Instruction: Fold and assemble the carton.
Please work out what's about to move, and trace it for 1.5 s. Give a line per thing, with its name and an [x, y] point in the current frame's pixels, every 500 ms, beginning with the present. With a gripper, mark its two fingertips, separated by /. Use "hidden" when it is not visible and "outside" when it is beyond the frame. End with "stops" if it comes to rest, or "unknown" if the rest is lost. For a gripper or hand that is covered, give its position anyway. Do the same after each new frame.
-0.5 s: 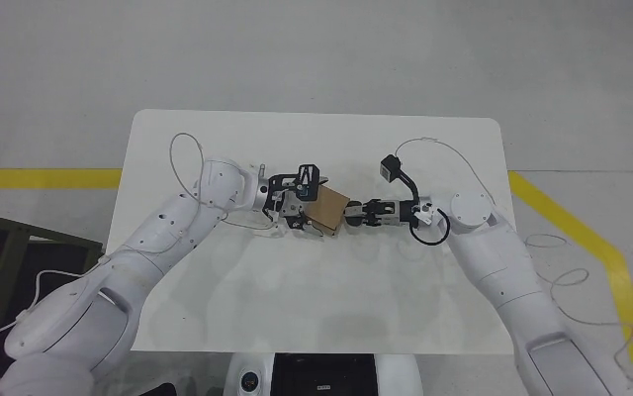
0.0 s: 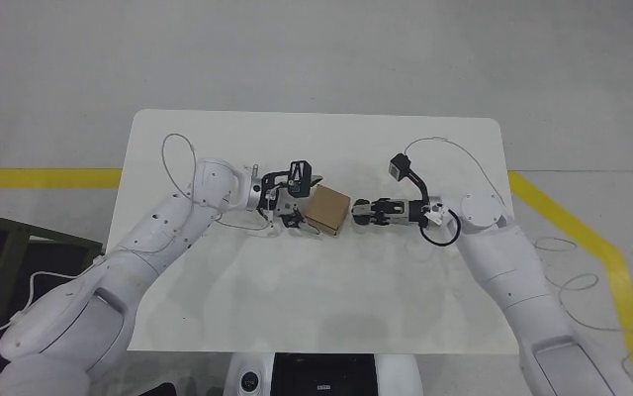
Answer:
robot's left gripper: [319, 178]/[317, 234] [281, 141]/[288, 203] [244, 119]/[263, 177] [225, 112]/[249, 168]
robot's right gripper: [351, 211]/[351, 211] [376, 186]/[375, 187] [435, 147]/[432, 133] [449, 133]/[459, 117]

